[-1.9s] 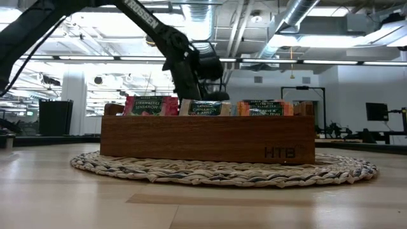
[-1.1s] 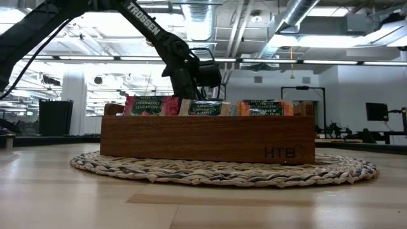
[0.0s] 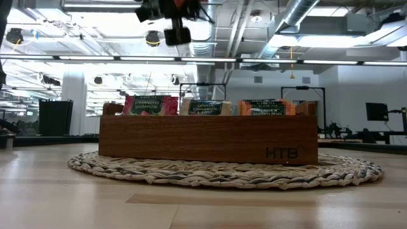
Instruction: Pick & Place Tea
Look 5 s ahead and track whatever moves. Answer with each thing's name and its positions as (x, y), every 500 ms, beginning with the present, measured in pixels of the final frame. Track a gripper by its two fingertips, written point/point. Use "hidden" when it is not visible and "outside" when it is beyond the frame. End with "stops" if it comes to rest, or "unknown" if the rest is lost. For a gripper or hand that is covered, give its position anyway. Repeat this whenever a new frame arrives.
orange tea bag packet: (180, 2) hidden hidden hidden hidden hidden hidden hidden (303, 142) stops
robot's right gripper: outside outside outside outside outside outside outside outside outside outside (350, 43)/(344, 79)

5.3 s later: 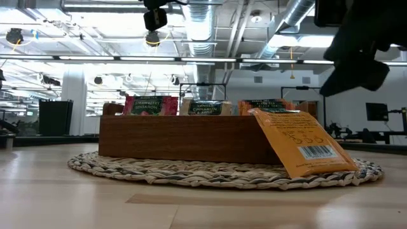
orange tea bag packet: (303, 142) (303, 142) (304, 143) (304, 143) (310, 139) (335, 95) (311, 21) (223, 1) hidden hidden hidden
robot's right gripper: (330, 60)/(324, 93) (352, 97)/(338, 131) (326, 126)/(318, 161) (330, 137)/(324, 158) (330, 150)/(329, 151) (337, 104)/(337, 104) outside outside outside outside outside

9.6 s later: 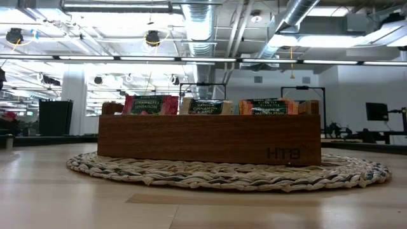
orange tea bag packet: hidden hidden hidden hidden hidden hidden hidden hidden (266, 62) (261, 76) (265, 85)
robot's right gripper: outside outside outside outside outside outside outside outside (258, 49)/(258, 49) (252, 63)/(252, 63) (256, 72)/(256, 72)

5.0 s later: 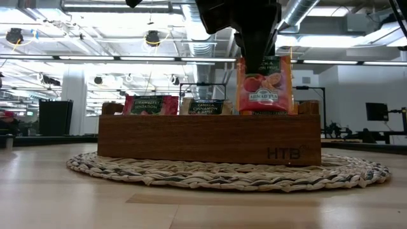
orange tea bag packet: (265, 85) (265, 94) (265, 104) (264, 115) (263, 127) stops
robot's left gripper: outside outside outside outside outside outside (164, 28)/(167, 19) (190, 91)/(199, 82) (206, 106)/(217, 99) (207, 131)/(218, 126) (206, 136)/(218, 131)
robot's right gripper: (256, 72)/(256, 72) (264, 85)/(264, 85) (255, 84)/(255, 84) (255, 78)/(257, 87) (240, 57)/(246, 65) (233, 86)/(247, 93) (224, 45)/(238, 57) outside/(245, 13) outside/(240, 13) outside/(241, 0) outside

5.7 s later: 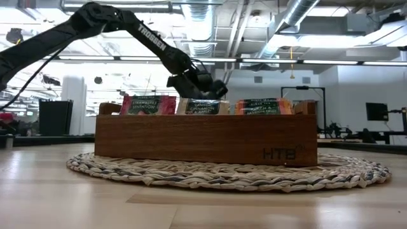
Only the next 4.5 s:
robot's left gripper: (210, 128)/(222, 118) (204, 89)/(213, 80) (183, 21)/(189, 9) (165, 8)/outside stops
robot's right gripper: outside (242, 19)/(257, 33) (236, 86)/(253, 94) (242, 133)/(258, 136) (241, 139)/(257, 144) (243, 145)/(259, 150) (251, 145)/(257, 146) (238, 133)/(249, 136) (241, 144)/(253, 146) (246, 148)/(258, 149)

